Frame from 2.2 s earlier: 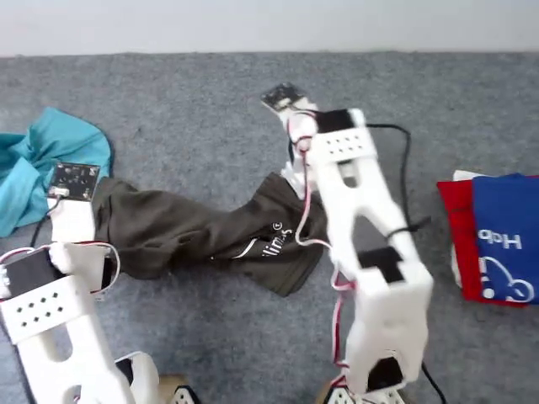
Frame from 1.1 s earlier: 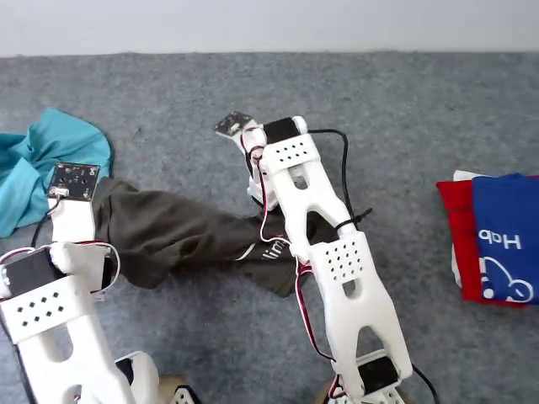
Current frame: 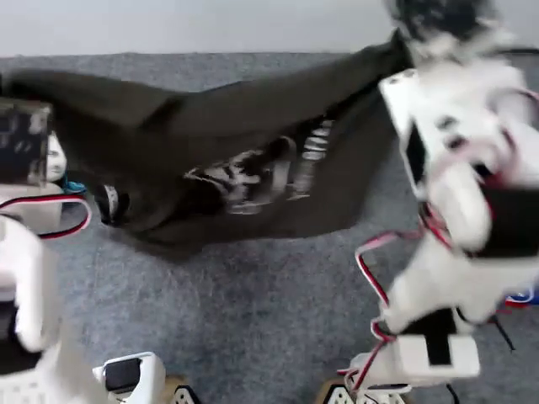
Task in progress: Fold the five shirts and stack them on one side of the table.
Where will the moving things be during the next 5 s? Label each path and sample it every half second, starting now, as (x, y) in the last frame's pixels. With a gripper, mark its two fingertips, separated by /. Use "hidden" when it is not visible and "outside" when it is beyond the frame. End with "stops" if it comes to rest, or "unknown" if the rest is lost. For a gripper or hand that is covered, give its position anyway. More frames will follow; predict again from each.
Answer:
dark olive printed T-shirt: (216, 151) (259, 157) (268, 175) (277, 193) (286, 210) (289, 224) (292, 237) (291, 244) (289, 248) stops
left gripper: (21, 105)/(13, 108) outside outside outside (141, 103)/(136, 99) (152, 126)/(147, 122) (162, 149)/(157, 145) (184, 190)/(180, 187) (209, 237)/(206, 233) (230, 280)/(229, 275) (215, 264)/(208, 255)
right gripper: (417, 61)/(408, 66) (515, 88)/(505, 91) (480, 90)/(471, 93) (445, 92)/(437, 95) (409, 94)/(403, 97) (409, 123)/(403, 126) (408, 152)/(402, 155) (416, 168)/(410, 171) (426, 181)/(420, 185) (435, 193)/(429, 196) (434, 190)/(425, 196)

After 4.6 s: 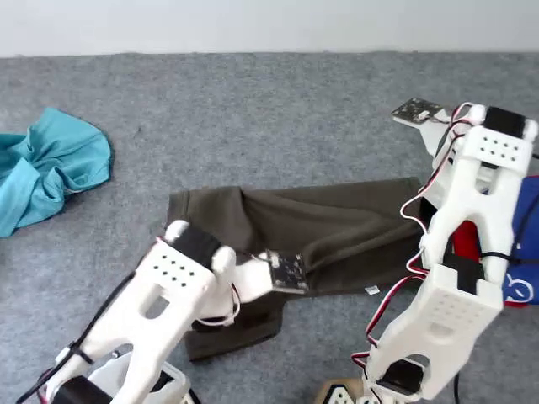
left gripper: (231, 284)/(231, 279) (213, 261)/(205, 251) (195, 237)/(179, 224) (187, 222)/(165, 212) (185, 217)/(171, 213) (178, 210)/(172, 207) (181, 212)/(165, 206) (123, 205)/(104, 203) (62, 217)/(45, 217) (17, 234)/(2, 234) (17, 234)/(2, 234)
right gripper: (435, 194)/(430, 197) (434, 190)/(424, 196) (433, 186)/(419, 195) (407, 181)/(389, 191) (392, 187)/(381, 194) (392, 188)/(386, 191) (386, 193)/(373, 202) (325, 227)/(311, 239) (277, 275)/(265, 287) (243, 313)/(234, 325) (236, 284)/(226, 296)

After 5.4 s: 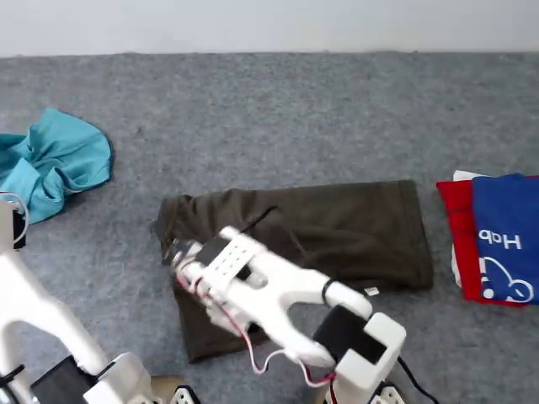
dark olive printed T-shirt: (285, 253) (285, 253) (285, 253) (285, 253) (285, 254) (285, 255) (285, 255) (285, 255) (286, 255) (294, 244) (296, 242)
right gripper: (239, 310)/(230, 321) (250, 275)/(239, 286) (288, 260)/(276, 268) (281, 280)/(270, 289) (275, 281)/(263, 291) (269, 281)/(256, 293) (243, 300)/(233, 316) (212, 324)/(205, 344) (205, 330)/(202, 336) (213, 265)/(209, 270) (206, 242)/(202, 247)

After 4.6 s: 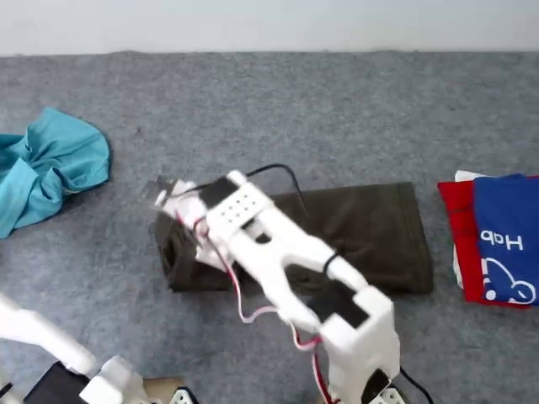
dark olive printed T-shirt: (296, 242) (296, 242) (296, 242) (296, 242) (296, 242) (296, 242) (296, 242) (296, 242) (276, 241) (251, 240) (228, 240)
right gripper: (216, 251)/(211, 256) (204, 240)/(200, 245) (200, 228)/(195, 234) (227, 209)/(216, 221) (275, 191)/(260, 203) (318, 195)/(302, 205) (357, 213)/(343, 220) (397, 231)/(384, 234) (352, 232)/(342, 236) (286, 229)/(279, 234) (216, 223)/(211, 228)

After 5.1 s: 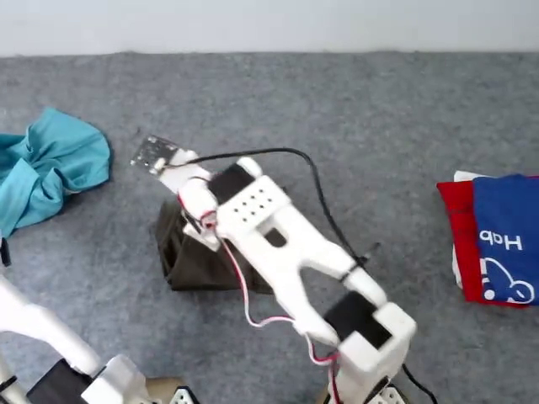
right gripper: (200, 221)/(195, 226) (174, 221)/(167, 232) (201, 213)/(191, 225) (244, 203)/(232, 215) (259, 203)/(247, 213) (274, 202)/(262, 211) (264, 199)/(249, 209) (267, 231)/(252, 240) (265, 247)/(250, 256) (254, 247)/(240, 256) (257, 251)/(245, 260)

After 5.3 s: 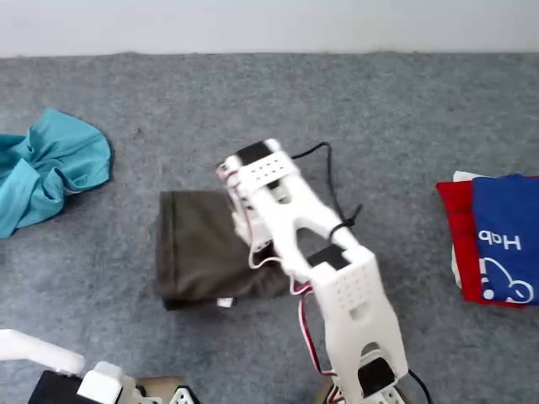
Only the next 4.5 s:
dark olive printed T-shirt: (227, 247) (296, 243) (304, 232) (309, 226) (309, 226) (309, 226) (311, 222) (313, 219) (366, 214) (456, 200)
right gripper: (267, 247)/(255, 256) (354, 226)/(348, 237) (358, 197)/(347, 209) (353, 186)/(333, 195) (342, 207)/(309, 205) (347, 235)/(310, 220) (338, 238)/(319, 226) (338, 226)/(330, 222) (382, 209)/(374, 209) (453, 197)/(446, 198)

